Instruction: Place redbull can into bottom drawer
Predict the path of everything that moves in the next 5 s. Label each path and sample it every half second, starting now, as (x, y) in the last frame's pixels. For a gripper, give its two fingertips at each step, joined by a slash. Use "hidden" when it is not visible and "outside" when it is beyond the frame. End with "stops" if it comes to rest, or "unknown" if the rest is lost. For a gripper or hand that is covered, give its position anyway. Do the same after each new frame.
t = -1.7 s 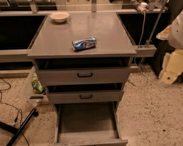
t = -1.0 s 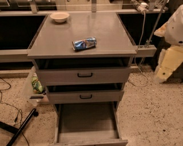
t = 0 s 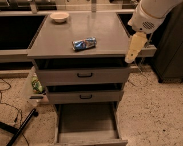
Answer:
robot gripper with yellow fingers: (129, 61)/(128, 24) (124, 58)/(124, 23) (121, 57)/(121, 24) (119, 56)/(119, 25) (115, 54)/(115, 25) (110, 52)/(109, 23) (105, 49)/(104, 22) (102, 50)/(101, 23) (95, 52)/(93, 25) (92, 52)/(88, 27) (91, 53)/(87, 29)

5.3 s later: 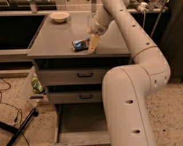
blue and silver Red Bull can: (84, 44) (84, 44) (84, 42) (85, 37) (85, 35) (82, 52) (81, 57) (81, 59) (82, 66) (80, 77) (80, 83)
robot gripper with yellow fingers: (90, 52)/(87, 32) (88, 49)/(86, 38) (87, 46)/(86, 38) (89, 43)/(88, 31) (90, 42)/(89, 29) (87, 58)/(86, 45) (85, 63)/(84, 50) (85, 65)/(84, 53) (86, 72)/(85, 60) (83, 83)/(83, 71) (82, 89)/(83, 77)

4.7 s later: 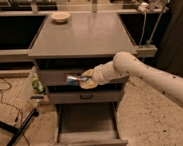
blue and silver Red Bull can: (79, 81) (81, 83) (81, 86) (85, 94) (86, 99) (87, 104) (89, 112) (92, 116) (92, 118) (93, 120) (92, 122)
robot gripper with yellow fingers: (82, 87)/(82, 75) (83, 89)/(83, 78) (83, 92)/(84, 81) (86, 100)/(88, 90) (87, 105)/(89, 96) (87, 110)/(90, 100) (89, 117)/(91, 108) (92, 121)/(95, 113) (93, 123)/(96, 116) (93, 125)/(96, 117) (93, 127)/(95, 119)

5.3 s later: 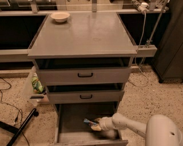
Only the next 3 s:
blue and silver Red Bull can: (91, 123) (91, 124) (91, 126) (90, 127) (90, 128) stops
robot gripper with yellow fingers: (92, 128)/(95, 120) (92, 129)/(94, 121) (92, 130)/(94, 122) (91, 131)/(94, 123) (91, 132)/(93, 124) (91, 134)/(94, 123) (92, 139)/(97, 119)

